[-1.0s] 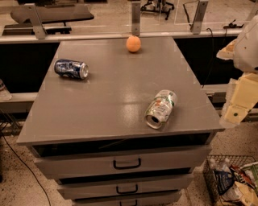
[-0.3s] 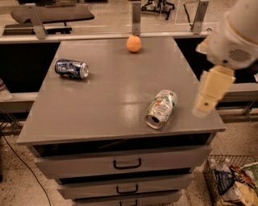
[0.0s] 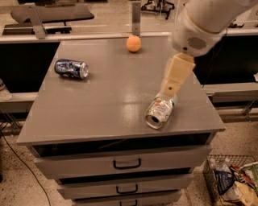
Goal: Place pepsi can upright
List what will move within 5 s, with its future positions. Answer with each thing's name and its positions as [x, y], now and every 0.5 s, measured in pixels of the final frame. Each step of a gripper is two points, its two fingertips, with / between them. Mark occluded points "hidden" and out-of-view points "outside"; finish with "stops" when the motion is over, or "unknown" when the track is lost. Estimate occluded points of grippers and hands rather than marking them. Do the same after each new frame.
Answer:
blue pepsi can: [71, 69] [71, 69] [71, 69] [71, 69] [71, 69] [71, 69] [71, 69] [71, 69] [71, 69] [72, 66] [74, 57]
robot gripper with yellow fingers: [163, 97]/[166, 80] [135, 83]/[137, 67] [122, 81]/[125, 66] [101, 78]/[105, 63] [77, 71]/[82, 58] [65, 73]/[71, 59] [59, 75]/[66, 62] [58, 80]/[66, 65] [61, 84]/[69, 67] [64, 76]/[70, 64] [67, 65]/[72, 55]

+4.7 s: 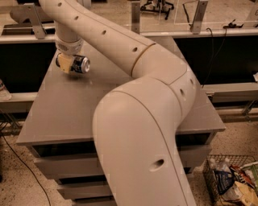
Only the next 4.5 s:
blue pepsi can: [73, 63] [74, 53] [82, 44] [101, 39] [134, 40] [145, 48] [149, 55] [150, 60] [151, 64] [154, 67]
robot gripper with yellow fingers: [66, 72]/[71, 61] [67, 62]/[72, 52] [74, 52]/[79, 42] [92, 45]/[96, 35] [126, 47]/[129, 34] [138, 54]/[140, 41] [142, 60]/[144, 47] [143, 65]/[145, 53] [144, 68]/[146, 56] [148, 75]/[151, 59]

